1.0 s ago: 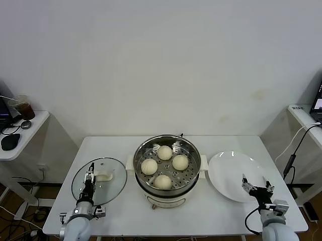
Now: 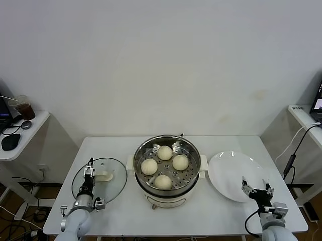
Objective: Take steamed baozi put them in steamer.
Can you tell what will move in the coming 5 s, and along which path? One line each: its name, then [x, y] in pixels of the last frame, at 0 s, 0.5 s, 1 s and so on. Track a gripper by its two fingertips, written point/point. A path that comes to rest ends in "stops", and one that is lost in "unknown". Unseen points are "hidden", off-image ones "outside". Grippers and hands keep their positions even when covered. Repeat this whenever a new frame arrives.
glass lid with cream handle: [99, 181] [94, 177] [89, 173] [85, 169] [102, 162] [125, 155] [157, 153] [164, 157] [166, 159] [167, 162] [167, 162]
robot's left gripper: [93, 157]/[95, 168] [94, 160]/[96, 166] [93, 162]/[94, 163] [77, 150]/[78, 152] [77, 141]/[78, 143] [110, 134]/[111, 136] [147, 130]/[148, 132] [157, 134]/[157, 136] [160, 138]/[160, 139] [163, 140]/[163, 141] [164, 140]/[164, 142]

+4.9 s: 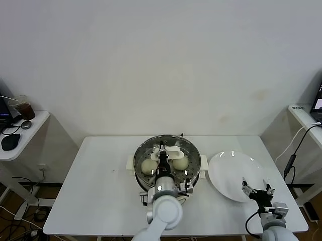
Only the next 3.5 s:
robot's left gripper: [164, 140]/[164, 142] [163, 141]/[164, 143] [164, 142]/[164, 148] [163, 145]/[165, 160] [139, 139]/[147, 154] [96, 139]/[117, 150] [84, 170]/[107, 173] [81, 185]/[105, 187]
robot's right gripper: [261, 179]/[242, 176] [261, 179]/[241, 176] [261, 179]/[241, 176] [260, 179]/[241, 177] [255, 178]/[236, 176] [245, 177]/[226, 178] [239, 182]/[219, 184] [237, 186]/[217, 190]

